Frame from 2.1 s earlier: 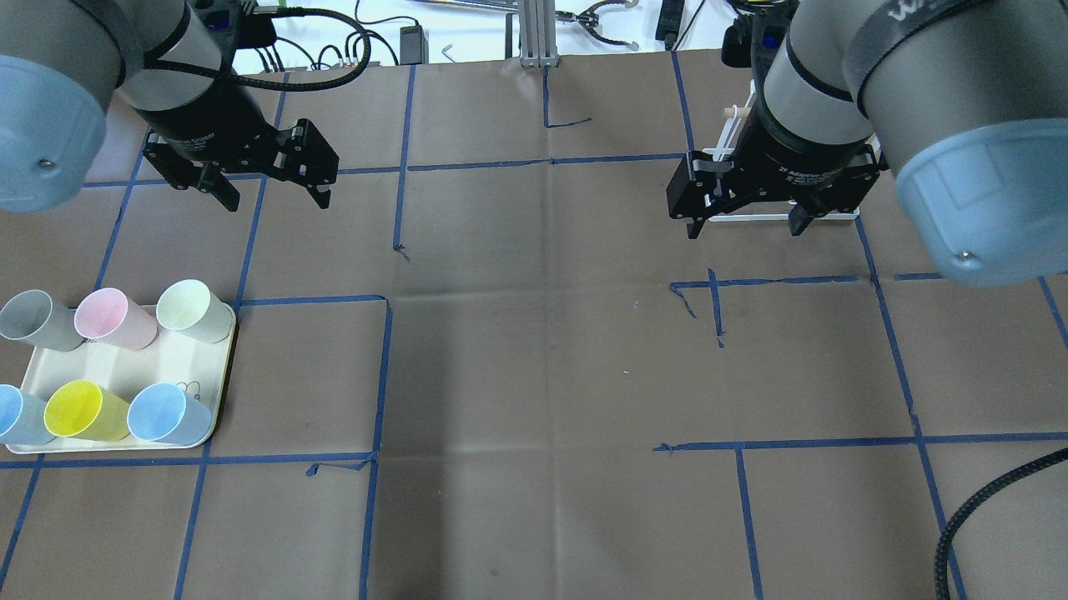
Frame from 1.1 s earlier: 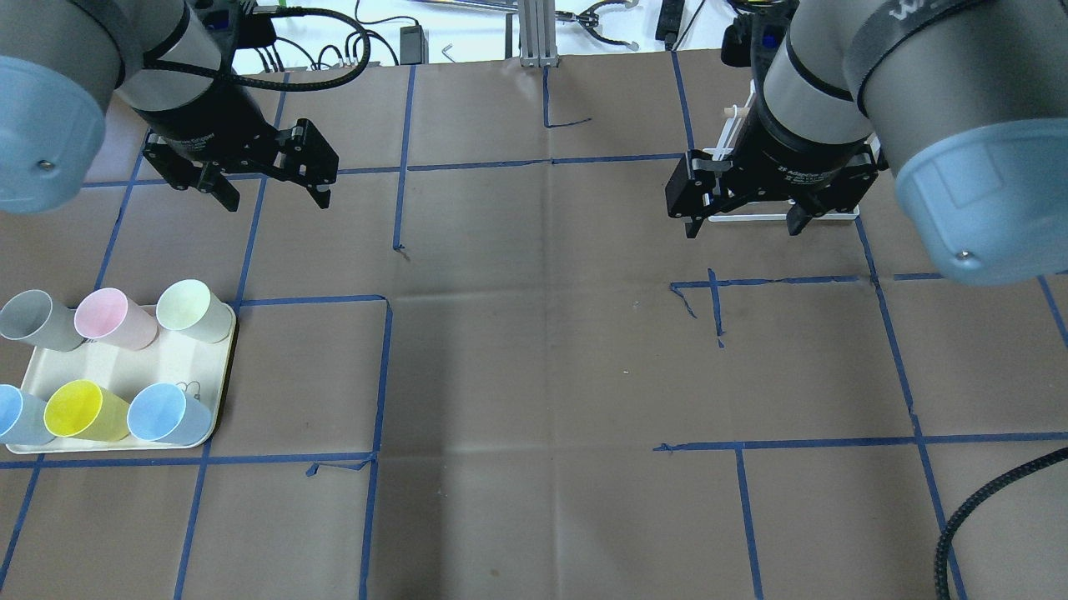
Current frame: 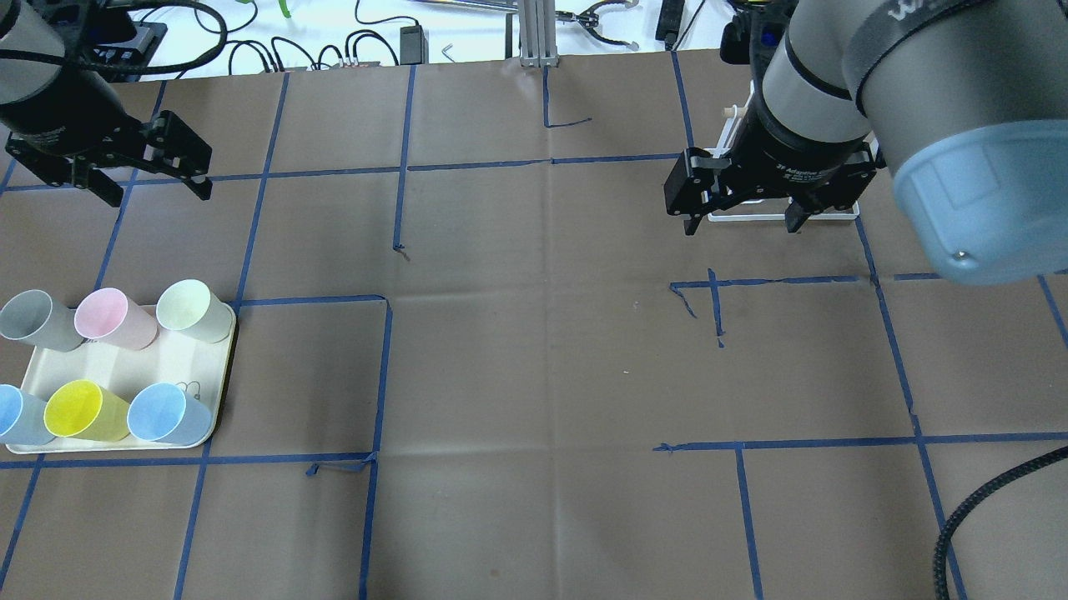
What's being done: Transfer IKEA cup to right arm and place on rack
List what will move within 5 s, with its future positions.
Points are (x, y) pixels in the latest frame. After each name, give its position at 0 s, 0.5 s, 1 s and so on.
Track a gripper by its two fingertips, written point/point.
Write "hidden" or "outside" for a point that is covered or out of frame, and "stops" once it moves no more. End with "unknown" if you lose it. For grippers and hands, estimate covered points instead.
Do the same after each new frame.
pale white cup: (195, 312) (195, 312) (195, 312) (195, 312) (195, 312) (195, 312) (195, 313) (181, 302) (154, 280) (126, 258) (115, 207)
robot's left gripper: (126, 200)/(209, 194) (63, 211)/(143, 206) (96, 239)/(167, 236) (135, 280)/(200, 278) (155, 298)/(216, 295) (168, 309)/(228, 306) (173, 319)/(230, 316) (188, 318)/(216, 316) (190, 302)/(192, 301) (145, 254)/(147, 253) (128, 203)/(130, 203)
robot's right gripper: (691, 227)/(782, 226) (690, 229)/(782, 227) (690, 230)/(781, 229) (678, 220)/(764, 220) (655, 187)/(735, 189) (628, 145)/(702, 161) (603, 118)/(673, 147) (583, 72)/(641, 121) (575, 36)/(623, 98) (571, 44)/(605, 114) (577, 33)/(594, 111)

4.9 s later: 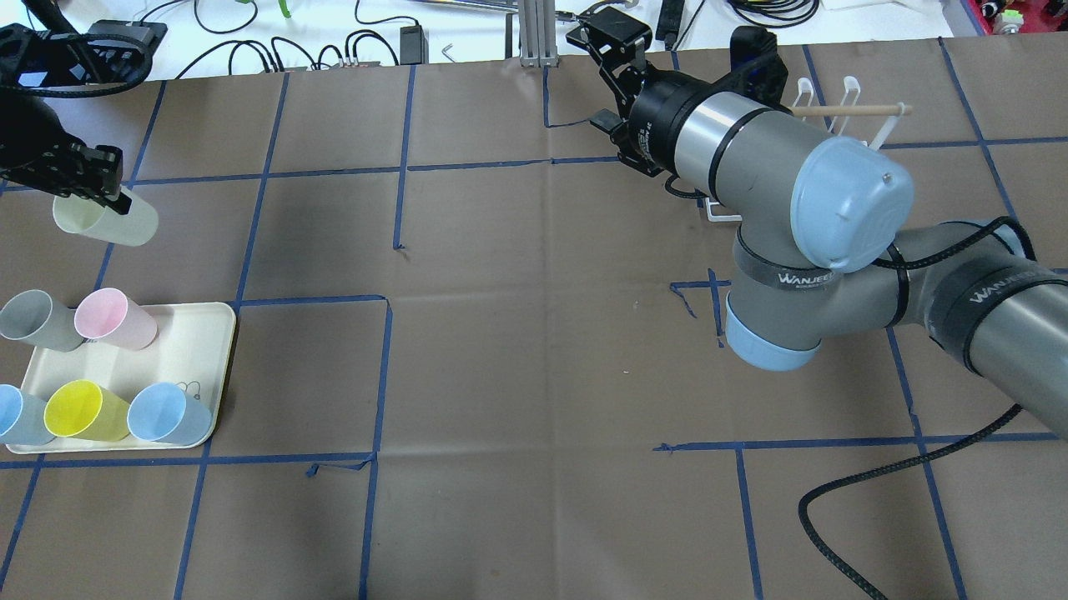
pale white cup: (107, 215) (182, 147) (253, 96) (323, 61) (394, 89) (435, 111) (466, 130) stops
robot's left gripper: (123, 209)/(125, 209) (192, 147)/(194, 147) (250, 82)/(252, 82) (329, 74)/(330, 74) (398, 111)/(399, 112) (448, 151)/(449, 152) (467, 160)/(468, 162) stops
robot's right gripper: (575, 37)/(595, 113) (585, 31)/(597, 111) (589, 54)/(597, 132) (587, 79)/(584, 158) (573, 77)/(568, 157) (536, 87)/(535, 166) (518, 83)/(520, 162) (503, 82)/(506, 160) (489, 80)/(494, 157) (481, 82)/(487, 156) (477, 91)/(482, 153)

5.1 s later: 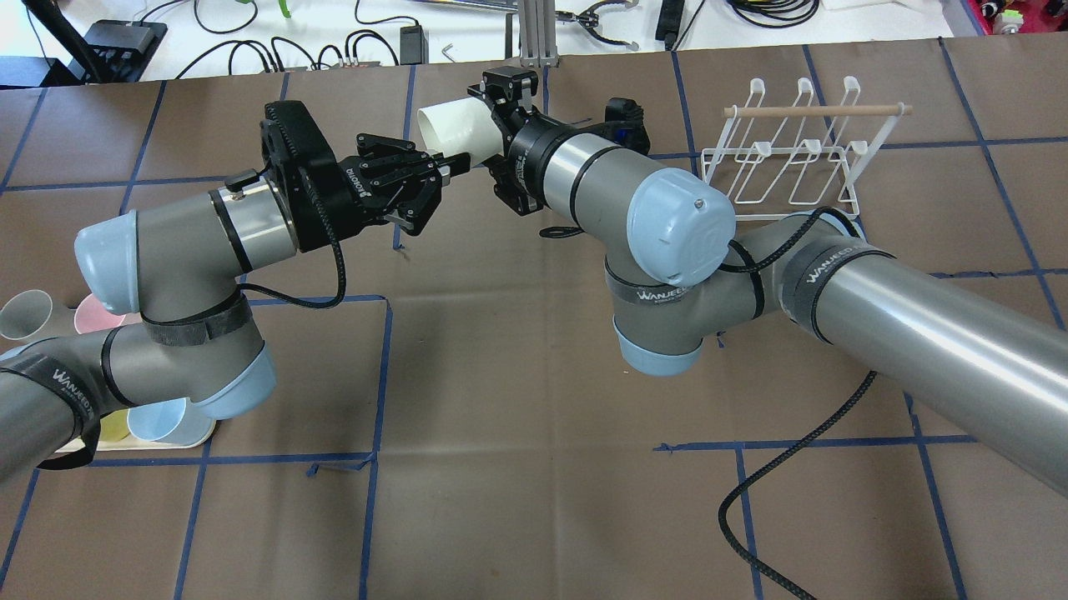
pale white cup: (464, 130) (464, 130) (464, 130) (462, 130) (464, 129) (505, 104) (570, 76) (673, 46) (739, 37) (758, 39) (757, 63)
robot's left gripper: (467, 157)/(469, 159) (467, 156)/(468, 158) (466, 156)/(468, 158) (452, 144)/(473, 168) (416, 129)/(456, 172) (341, 112)/(386, 146) (290, 100)/(343, 111) (266, 108)/(330, 105) (218, 158)/(294, 141) (181, 201)/(265, 185) (109, 241)/(193, 236)
robot's right gripper: (476, 92)/(482, 152) (475, 93)/(480, 149) (475, 92)/(480, 147) (474, 91)/(480, 147) (474, 89)/(479, 145) (492, 77)/(496, 133) (588, 30)/(591, 86) outside/(707, 34) outside outside (747, 21)/(790, 24)

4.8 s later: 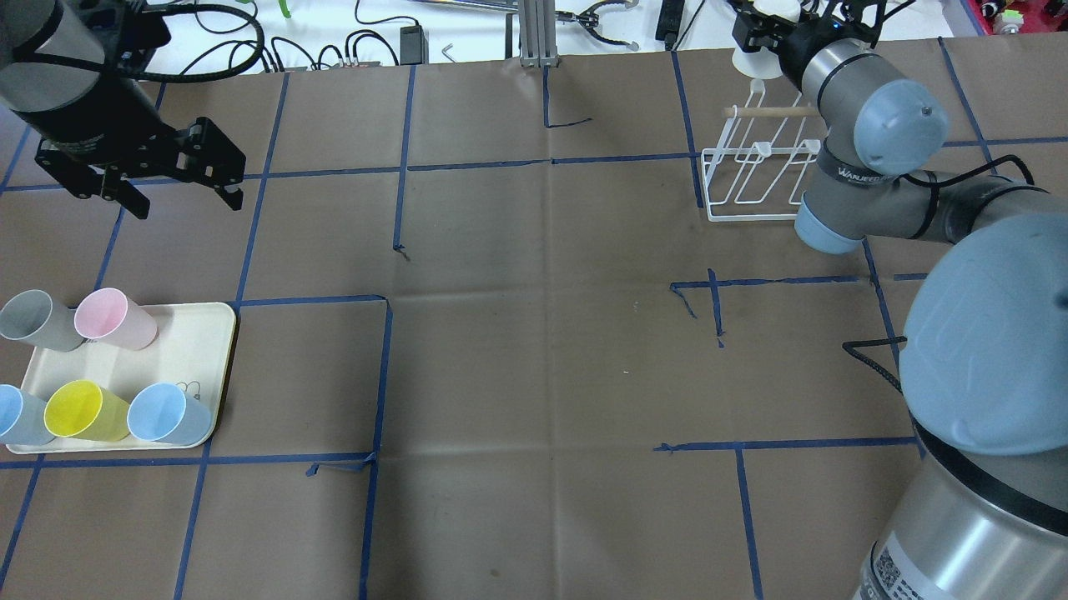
pale white cup: (758, 53) (755, 80) (748, 108) (748, 107) (748, 107) (748, 107) hidden (748, 107) stops
light blue cup: (169, 413) (169, 413) (169, 413) (169, 413) (169, 413) (169, 413) (169, 414) (167, 417) (152, 408) (116, 361) (68, 286)
robot's left gripper: (147, 215)/(232, 206) (69, 300)/(149, 296) (63, 360)/(136, 359) (90, 379)/(160, 378) (133, 406)/(199, 406) (158, 419)/(221, 419) (158, 418)/(219, 418) (174, 422)/(200, 422) (179, 416)/(181, 416) (135, 375)/(137, 375) (79, 289)/(81, 289)
robot's right gripper: (747, 11)/(791, 13) (745, 39)/(787, 42) (738, 51)/(791, 55) (739, 36)/(798, 40) outside outside outside/(681, 47) (640, 17)/(648, 96) (647, 29)/(638, 109) stops

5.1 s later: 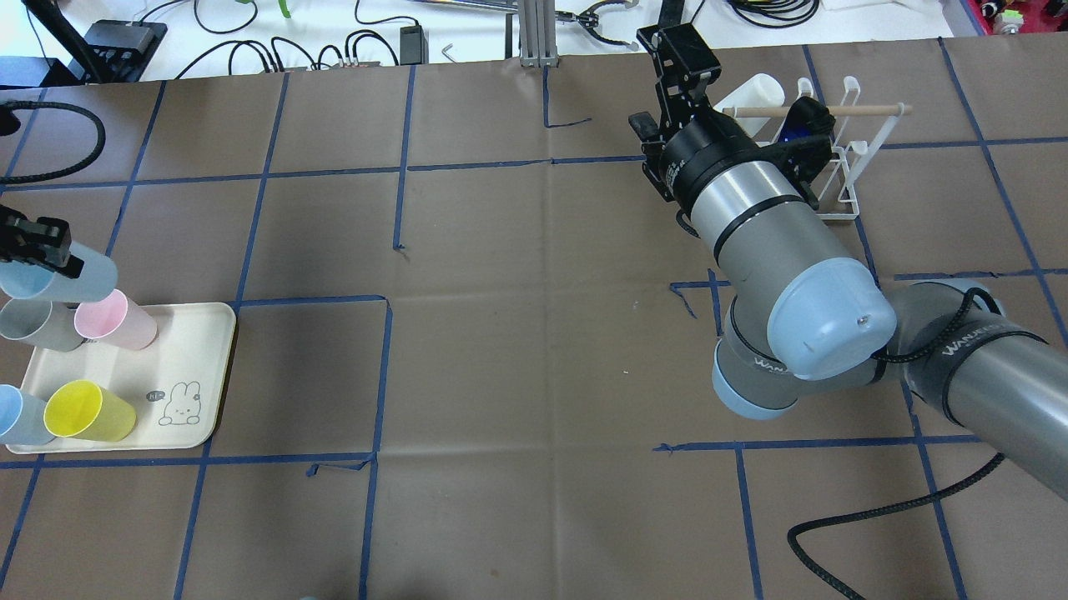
light blue cup: (60, 273) (140, 180) (224, 99) (288, 47) (361, 30) (412, 74) (449, 110) stops
robot's left gripper: (77, 274)/(79, 274) (144, 179)/(145, 179) (230, 94)/(231, 94) (287, 55)/(289, 55) (358, 49)/(359, 50) (411, 106)/(412, 107) (449, 141)/(449, 142) stops
robot's right gripper: (647, 33)/(637, 112) (647, 35)/(638, 114) (644, 36)/(631, 116) (637, 40)/(625, 120) (607, 67)/(601, 145) (580, 85)/(580, 163) (545, 97)/(550, 176) (524, 96)/(531, 176) (492, 81)/(498, 162) (470, 67)/(478, 146) (462, 59)/(470, 136)

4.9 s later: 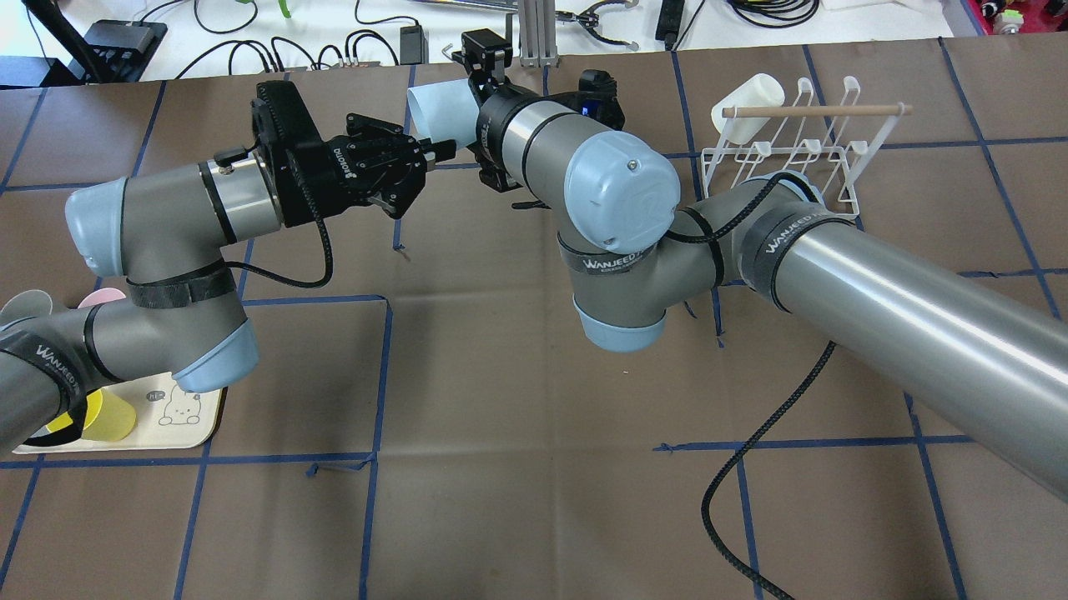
light blue cup: (452, 113) (452, 113) (452, 113) (451, 112) (451, 112) (467, 105) (551, 73) (635, 41) (750, 17) (815, 7) (847, 23)
robot's left gripper: (454, 145)/(455, 147) (454, 145)/(455, 147) (453, 143)/(455, 146) (452, 140)/(455, 145) (438, 124)/(460, 156) (388, 106)/(425, 152) (296, 82)/(340, 114) (229, 56)/(290, 61) (212, 101)/(288, 94) (236, 173)/(318, 161) (240, 182)/(322, 175)
robot's right gripper: (462, 59)/(471, 137) (461, 63)/(469, 135) (461, 66)/(469, 135) (461, 73)/(468, 129) (461, 72)/(468, 127) (460, 70)/(468, 125) (493, 50)/(499, 104) outside/(634, 46) outside outside outside

